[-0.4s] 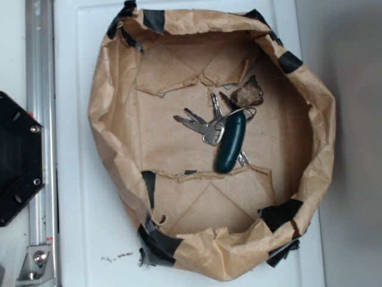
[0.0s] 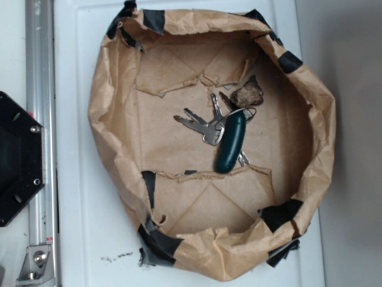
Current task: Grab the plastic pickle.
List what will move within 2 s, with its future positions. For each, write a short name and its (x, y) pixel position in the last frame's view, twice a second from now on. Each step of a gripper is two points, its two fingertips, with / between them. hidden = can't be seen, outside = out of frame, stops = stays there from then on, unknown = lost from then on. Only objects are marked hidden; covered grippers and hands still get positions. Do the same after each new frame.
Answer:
black robot gripper: outside (188, 123)/(188, 188) (214, 115)/(226, 176) (222, 120)/(231, 173) (230, 113)/(236, 152)

